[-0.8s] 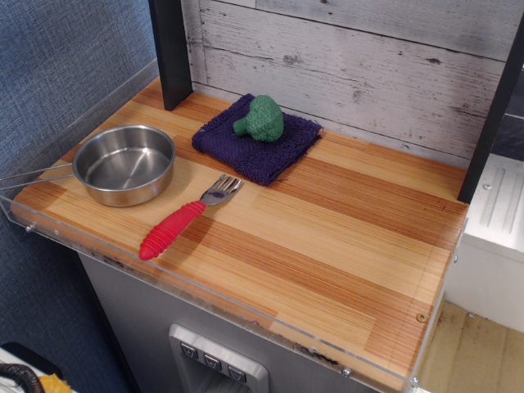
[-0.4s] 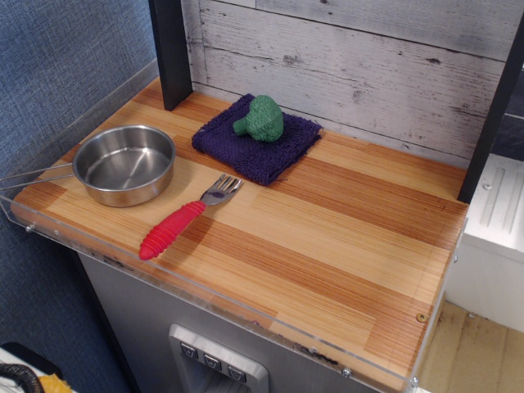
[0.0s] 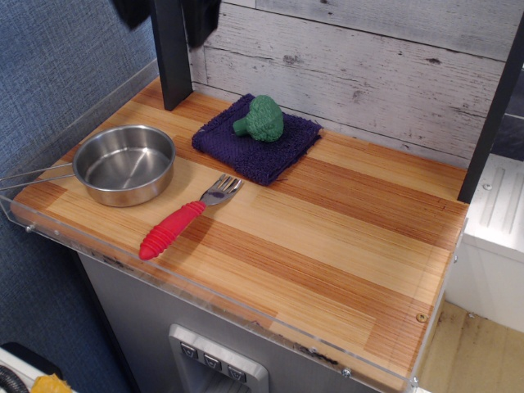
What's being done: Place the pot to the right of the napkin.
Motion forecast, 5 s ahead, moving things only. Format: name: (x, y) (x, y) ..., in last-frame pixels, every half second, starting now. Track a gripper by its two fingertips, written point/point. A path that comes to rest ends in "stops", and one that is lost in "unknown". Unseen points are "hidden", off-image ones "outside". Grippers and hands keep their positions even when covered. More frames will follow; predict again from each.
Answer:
small steel pot: (122, 166) (122, 166) (122, 166) (122, 166) (118, 167) (107, 169) (136, 122) (193, 82) (314, 142) (339, 183) (362, 183)
black robot gripper: (133, 27)/(195, 46) (106, 99)/(160, 117) (103, 152)/(152, 171) (131, 176)/(178, 195) (133, 184)/(170, 199) (137, 182)/(154, 192) (175, 136)/(188, 145) (236, 99)/(250, 109) (355, 170)/(369, 183) (371, 213)/(383, 225) (386, 214)/(398, 227)

